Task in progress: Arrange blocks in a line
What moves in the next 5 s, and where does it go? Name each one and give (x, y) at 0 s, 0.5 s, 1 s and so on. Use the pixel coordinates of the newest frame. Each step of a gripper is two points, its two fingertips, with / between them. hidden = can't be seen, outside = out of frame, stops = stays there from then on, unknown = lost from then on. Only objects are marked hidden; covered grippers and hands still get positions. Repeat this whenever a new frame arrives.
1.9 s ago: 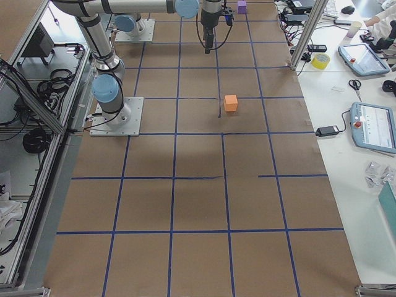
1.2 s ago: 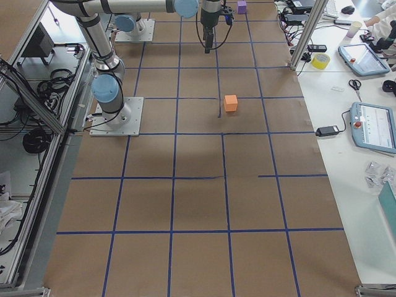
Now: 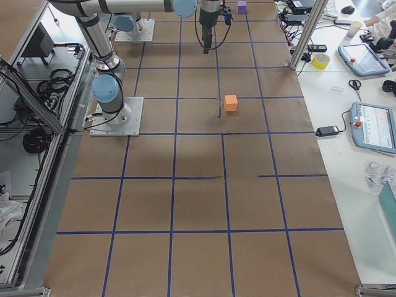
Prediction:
orange block: (230, 103) (230, 103) (230, 103) (230, 103) (230, 103) (230, 103) (230, 103) (231, 101) (233, 94) (235, 87) (235, 78)
robot's right gripper: (204, 41)/(206, 53) (207, 47)/(208, 59) (216, 55)/(217, 68) (225, 69)/(227, 82) (231, 84)/(234, 96) (230, 90)/(234, 102) (232, 94)/(236, 107) (232, 97)/(237, 109) (232, 101)/(235, 109) (236, 93)/(238, 101) (237, 69)/(237, 76)

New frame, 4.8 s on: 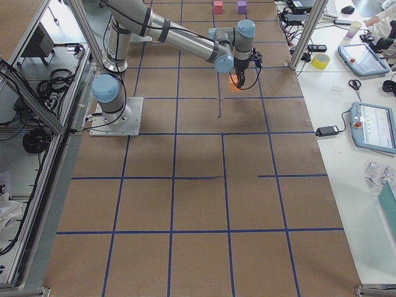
orange block: (236, 83) (233, 68) (231, 58) stops
robot's left gripper: outside outside outside outside outside outside outside outside/(214, 1) (228, 10)/(229, 18) (238, 27)/(239, 36) (236, 44)/(238, 52)
robot's right gripper: (238, 77)/(239, 84) (234, 59)/(235, 65) (234, 56)/(235, 61) (232, 56)/(234, 62) (231, 56)/(234, 63) (230, 47)/(233, 56) (226, 38)/(228, 50) (215, 40)/(217, 52) (210, 46)/(212, 58) (211, 46)/(213, 57) (215, 45)/(217, 56)

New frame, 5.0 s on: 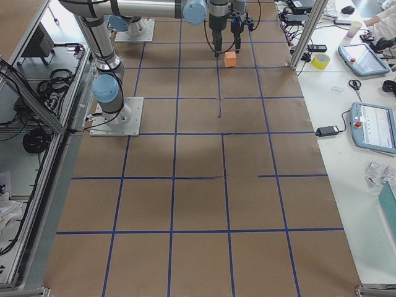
orange block: (230, 59) (230, 59) (230, 58) (230, 58) (230, 55) (232, 37) (233, 19) (234, 3) stops
robot's left gripper: (236, 43)/(238, 52) (236, 50)/(238, 58) (231, 52)/(233, 61) (230, 53)/(231, 61) (231, 54)/(231, 59) (236, 42)/(236, 47) (236, 16)/(237, 21) (234, 1)/(236, 5) stops

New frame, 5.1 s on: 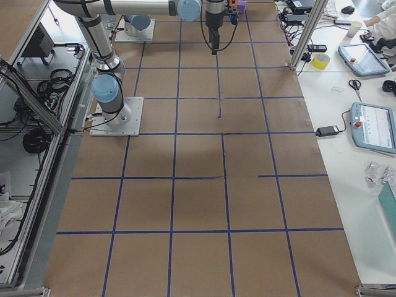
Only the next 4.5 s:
robot's left gripper: (233, 0)/(233, 4) (230, 5)/(231, 8) (230, 6)/(231, 10) (230, 6)/(231, 10) (230, 4)/(230, 9) outside/(229, 3) outside outside outside outside

